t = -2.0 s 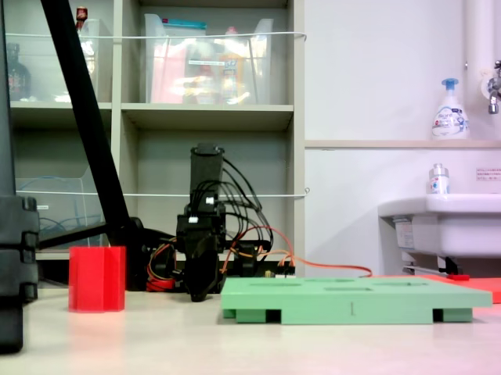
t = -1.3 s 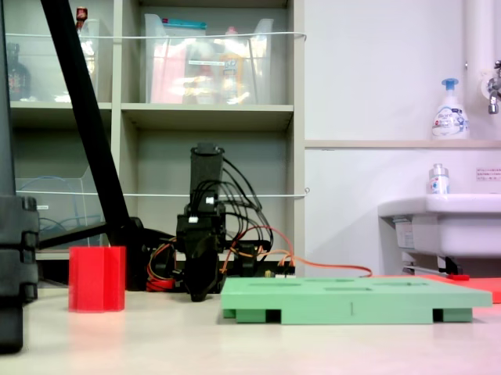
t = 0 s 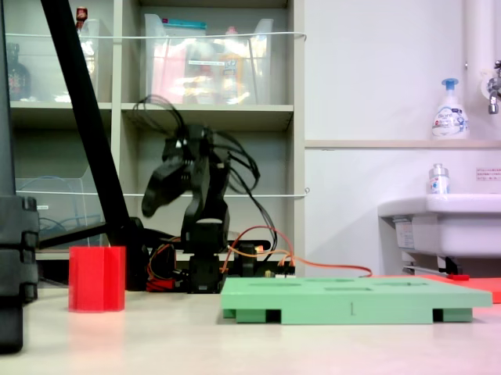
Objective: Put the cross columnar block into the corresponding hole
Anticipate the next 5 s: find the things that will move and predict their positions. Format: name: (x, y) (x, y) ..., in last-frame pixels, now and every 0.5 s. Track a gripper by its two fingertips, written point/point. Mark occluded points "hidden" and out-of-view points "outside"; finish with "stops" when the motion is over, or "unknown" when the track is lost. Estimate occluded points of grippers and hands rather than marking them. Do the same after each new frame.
red cross-shaped block: (97, 279) (97, 279) (97, 279) (98, 278) (100, 277) (101, 276) (174, 221) (286, 187) (354, 204) (375, 226) (386, 241)
black robot gripper: (145, 215)/(149, 216) (109, 175)/(175, 209) (69, 200)/(152, 241) (70, 219)/(146, 251) (71, 238)/(139, 261) (72, 257)/(133, 272) (149, 205)/(209, 214) (258, 180)/(316, 175) (323, 199)/(382, 190) (342, 220)/(403, 211) (353, 236)/(413, 226)

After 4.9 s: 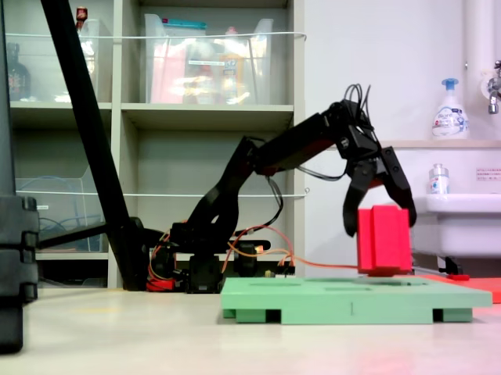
red cross-shaped block: (384, 241) (394, 245) (399, 253) (401, 260) (402, 280) stops
black robot gripper: (351, 235)/(412, 226) (360, 240)/(420, 228) (365, 249)/(426, 238) (368, 256)/(428, 245) (369, 268)/(431, 256) (347, 259)/(436, 259) (302, 127)/(383, 156) (235, 80)/(243, 80) (181, 87)/(187, 88) (186, 175)/(192, 176) (191, 264)/(197, 265)

